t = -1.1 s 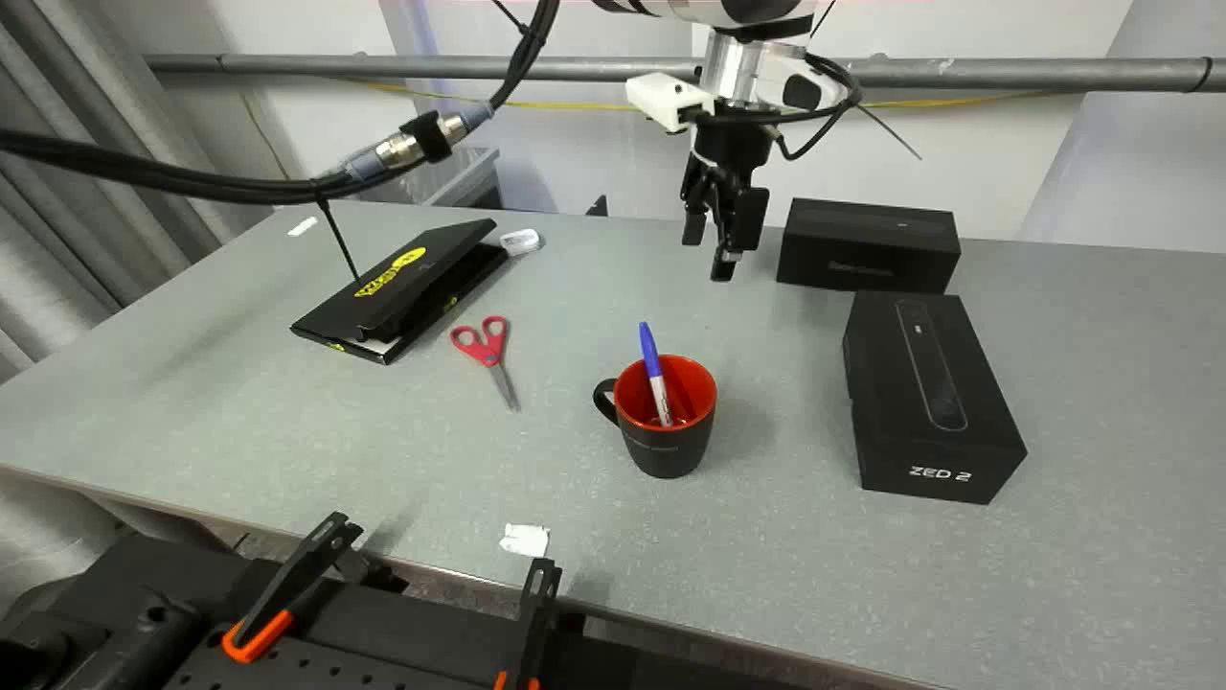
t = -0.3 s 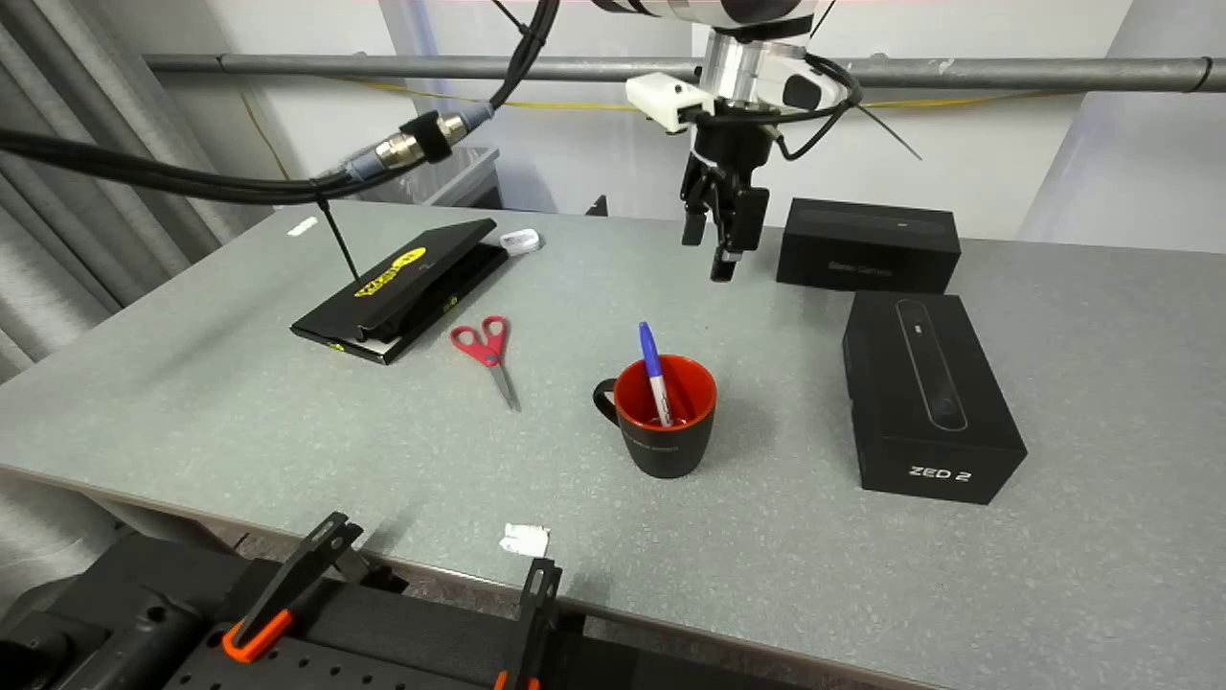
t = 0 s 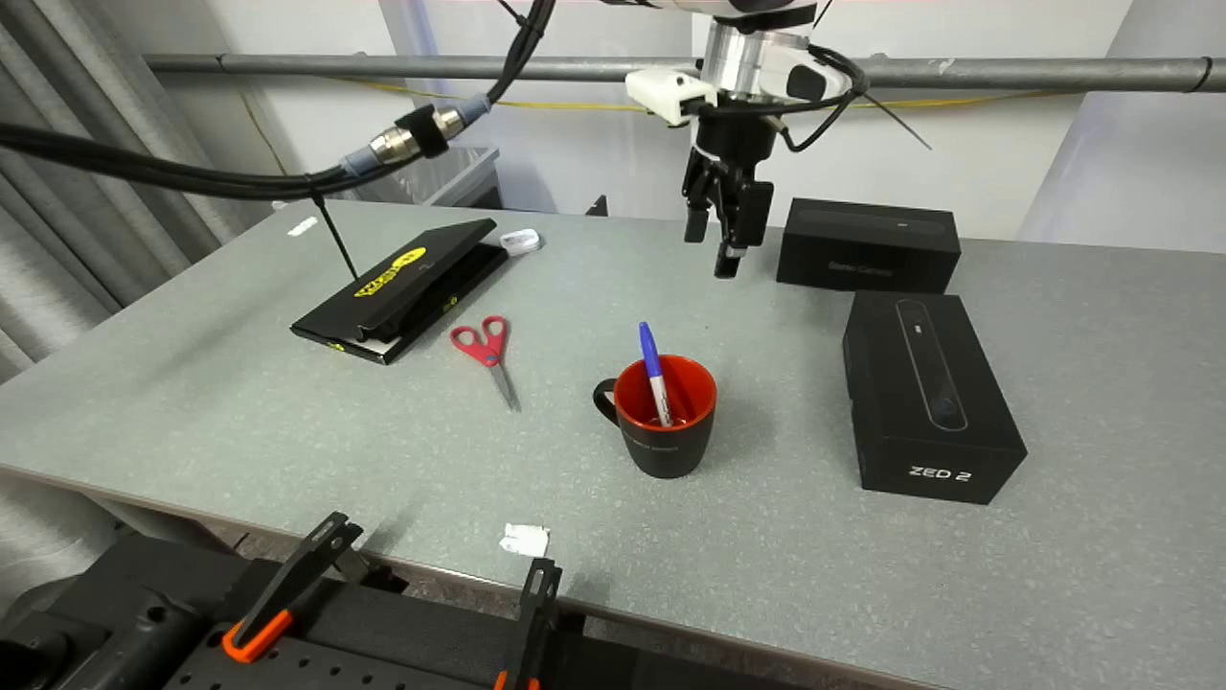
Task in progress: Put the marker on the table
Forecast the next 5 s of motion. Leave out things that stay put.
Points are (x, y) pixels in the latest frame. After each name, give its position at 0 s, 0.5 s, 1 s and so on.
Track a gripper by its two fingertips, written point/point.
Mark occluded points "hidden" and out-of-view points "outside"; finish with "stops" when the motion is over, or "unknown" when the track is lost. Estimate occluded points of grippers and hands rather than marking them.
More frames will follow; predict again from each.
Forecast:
blue-capped marker: (659, 387) (659, 387) (659, 387) (659, 387) (659, 387) (659, 387) (659, 387) (659, 387) (659, 387) (659, 372) (651, 313)
gripper: (727, 278)/(697, 246) (743, 271)/(695, 247) (704, 291)/(639, 277) (692, 297)/(626, 282) (679, 301)/(614, 288) (674, 325)/(615, 314) (677, 337)/(625, 327) (673, 349)/(626, 340) (663, 364)/(632, 358) (659, 353)/(651, 351) (654, 284)/(645, 283)

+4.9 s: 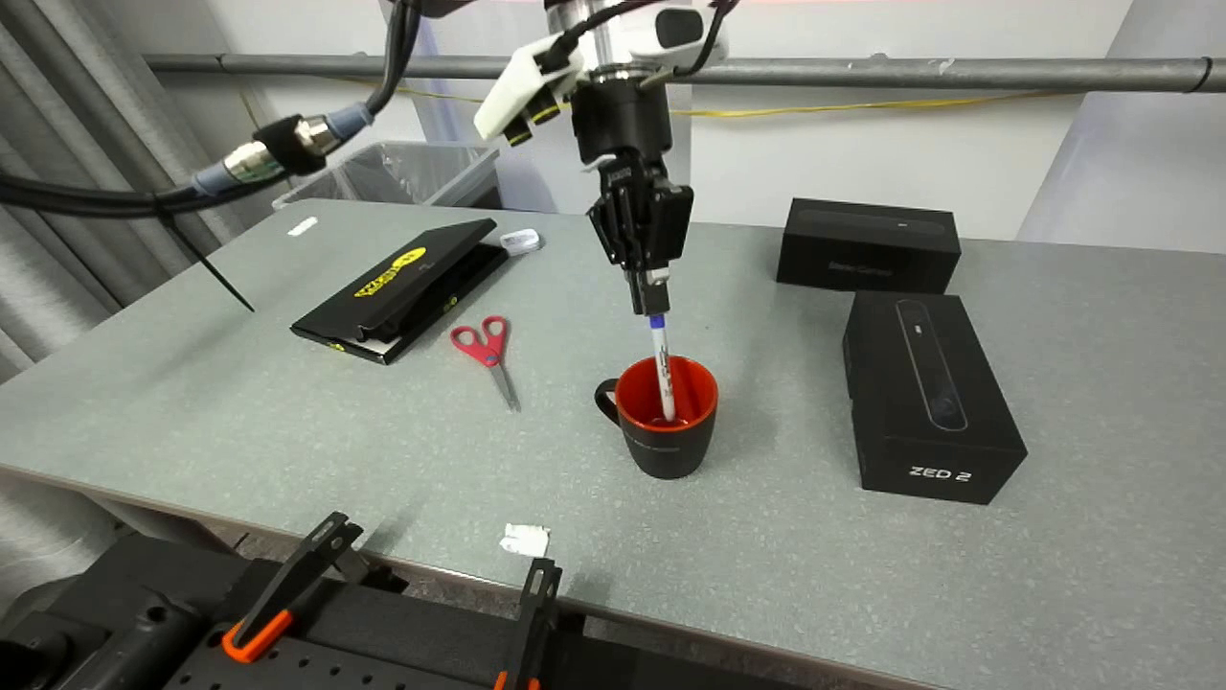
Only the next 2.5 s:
blue-capped marker: (659, 349) (631, 221) (649, 209) (657, 283) (649, 321) (644, 321)
gripper: (660, 313)/(651, 312) (623, 179)/(614, 178) (635, 183)/(627, 181) (636, 274)/(630, 271) (624, 292)/(600, 279) (618, 278)/(577, 256)

